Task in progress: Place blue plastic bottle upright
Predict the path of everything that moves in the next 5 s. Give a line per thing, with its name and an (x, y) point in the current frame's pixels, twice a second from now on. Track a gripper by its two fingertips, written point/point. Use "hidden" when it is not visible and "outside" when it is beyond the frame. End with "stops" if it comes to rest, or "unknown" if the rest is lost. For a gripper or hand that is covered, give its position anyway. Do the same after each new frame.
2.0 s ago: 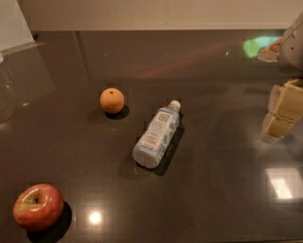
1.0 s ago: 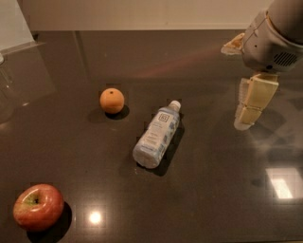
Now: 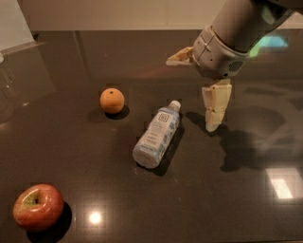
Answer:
blue plastic bottle: (157, 136) (157, 136) (157, 136) (157, 136) (158, 132) (160, 127) (165, 114) (167, 103) (170, 93) (168, 89) (165, 84)
robot gripper: (167, 63)/(210, 130) (146, 76)/(201, 136) (133, 94)/(196, 143) (135, 110)/(191, 147) (141, 114)/(185, 142) (149, 113)/(180, 132) (156, 102)/(183, 120) (157, 90)/(182, 109) (159, 79)/(181, 98) (156, 76)/(178, 95) (154, 74)/(174, 92)

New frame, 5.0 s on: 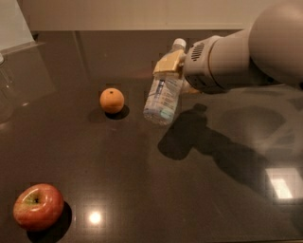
blue plastic bottle: (165, 84) (164, 82) (170, 84) (177, 90) (176, 91) (169, 90) (167, 96) (166, 97) stops
robot gripper: (154, 74)/(174, 92) (154, 73)/(173, 89) (160, 78)/(174, 89) (166, 90)/(182, 91) (164, 97)/(187, 86) (156, 102)/(179, 81) (153, 108)/(176, 83) (153, 108)/(176, 86) (153, 106)/(177, 88) (154, 106)/(178, 90) (155, 106)/(178, 91)

